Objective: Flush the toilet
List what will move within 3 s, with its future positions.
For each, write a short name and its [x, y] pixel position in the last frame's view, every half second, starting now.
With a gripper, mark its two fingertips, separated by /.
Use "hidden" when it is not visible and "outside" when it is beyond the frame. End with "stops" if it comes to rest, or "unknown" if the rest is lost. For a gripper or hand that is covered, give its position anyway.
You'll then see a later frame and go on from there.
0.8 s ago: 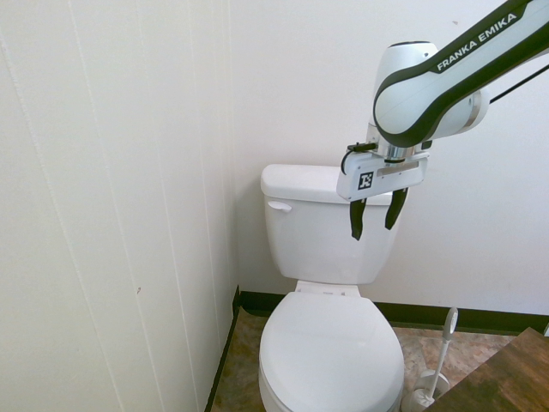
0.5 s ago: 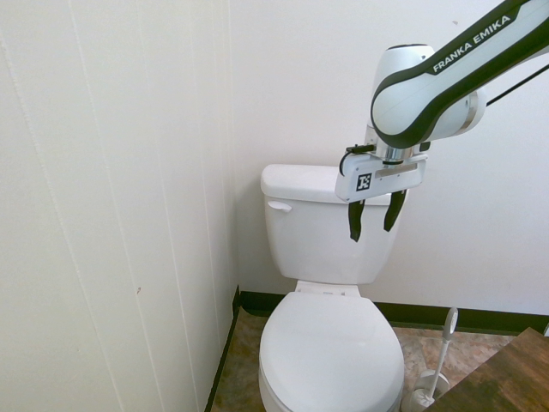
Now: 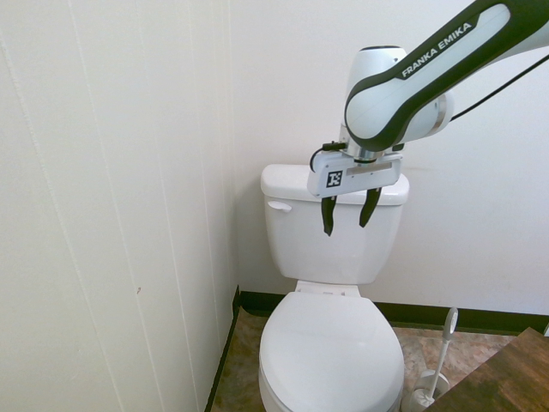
robot gripper: [329, 235]/[362, 227] [282, 221]/[317, 215] [261, 207]/[290, 204] [263, 201]/[279, 200] [265, 207]/[276, 207] [268, 213]/[273, 213] [269, 217]/[271, 217]

